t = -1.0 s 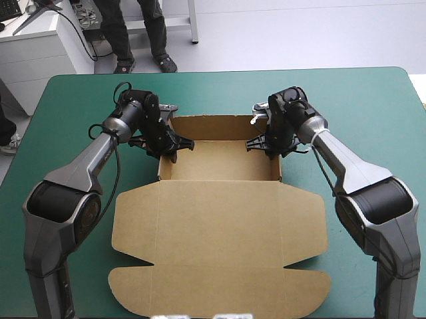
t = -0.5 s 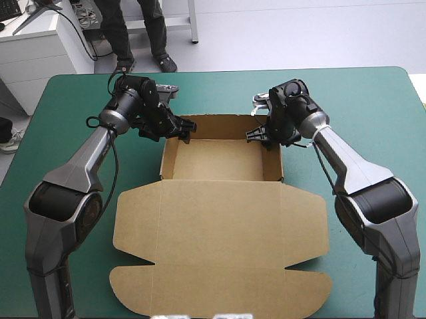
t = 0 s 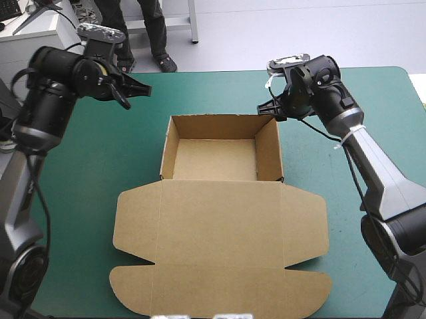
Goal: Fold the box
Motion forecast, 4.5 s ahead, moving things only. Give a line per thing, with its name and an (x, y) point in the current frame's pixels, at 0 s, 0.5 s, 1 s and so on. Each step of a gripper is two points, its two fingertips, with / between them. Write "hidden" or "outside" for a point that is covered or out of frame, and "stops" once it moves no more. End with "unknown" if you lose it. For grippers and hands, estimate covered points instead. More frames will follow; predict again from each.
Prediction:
brown cardboard box: (221, 217) (221, 217) (239, 213) (286, 203) (333, 193) (357, 190) (367, 191) stops
left gripper: (106, 100)/(126, 100) (90, 168)/(104, 184) (81, 218)/(91, 245) (84, 239)/(96, 268) (86, 260)/(100, 291) (87, 268)/(101, 300) (87, 268)/(101, 300) (89, 268)/(103, 300) (91, 268)/(104, 300) (93, 268)/(106, 300)
right gripper: (280, 121)/(300, 118) (272, 141)/(291, 139) (289, 151)/(305, 150) (346, 146)/(356, 146) (402, 141)/(406, 142) outside outside outside outside (341, 287)/(355, 262)

